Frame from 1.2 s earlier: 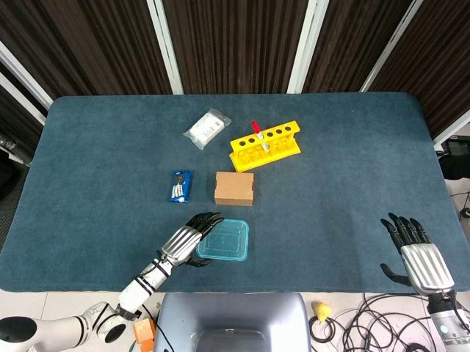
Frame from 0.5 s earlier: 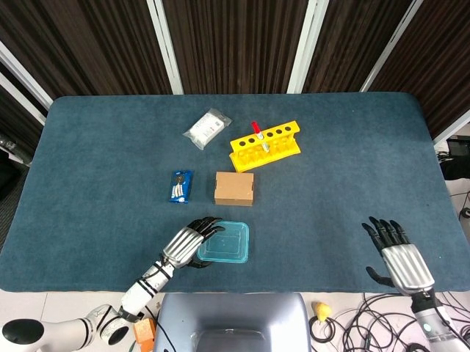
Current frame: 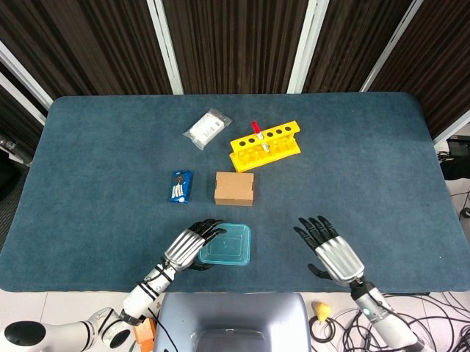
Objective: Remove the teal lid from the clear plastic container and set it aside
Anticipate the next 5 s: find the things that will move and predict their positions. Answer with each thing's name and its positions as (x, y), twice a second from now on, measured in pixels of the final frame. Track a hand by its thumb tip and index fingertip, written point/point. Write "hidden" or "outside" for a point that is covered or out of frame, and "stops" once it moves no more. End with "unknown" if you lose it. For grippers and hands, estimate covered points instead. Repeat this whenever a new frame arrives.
teal plastic lid: (225, 244) (225, 244) (224, 243) (223, 243) (222, 243) (222, 242) (221, 241) (220, 241) (218, 241) (217, 241) (214, 242)
right robot hand: (308, 265)/(295, 227) (248, 271)/(245, 261) (245, 266)/(242, 258) (243, 265)/(241, 257) (240, 265)/(239, 256) (240, 264)/(239, 254) (239, 262)/(239, 252) (237, 259)/(235, 247) (235, 258)/(230, 244) (234, 258)/(227, 244) (232, 262)/(225, 250)

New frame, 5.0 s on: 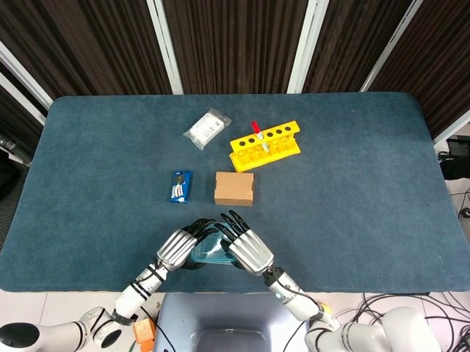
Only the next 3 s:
teal plastic lid: (214, 242) (215, 243) (222, 237) (256, 218) (279, 224) (284, 234) (283, 237)
clear plastic container: (216, 243) (215, 243) (205, 245) (195, 249) stops
left robot hand: (204, 263)/(218, 230) (203, 257)/(213, 223) (184, 244)/(191, 204) (147, 231)/(148, 191) (131, 236)/(130, 195) (124, 241)/(124, 199) (110, 250)/(112, 209)
right robot hand: (232, 262)/(225, 250) (232, 263)/(226, 251) (238, 255)/(234, 244) (271, 235)/(267, 226) (292, 242)/(275, 214) (292, 263)/(268, 227) (310, 274)/(289, 232)

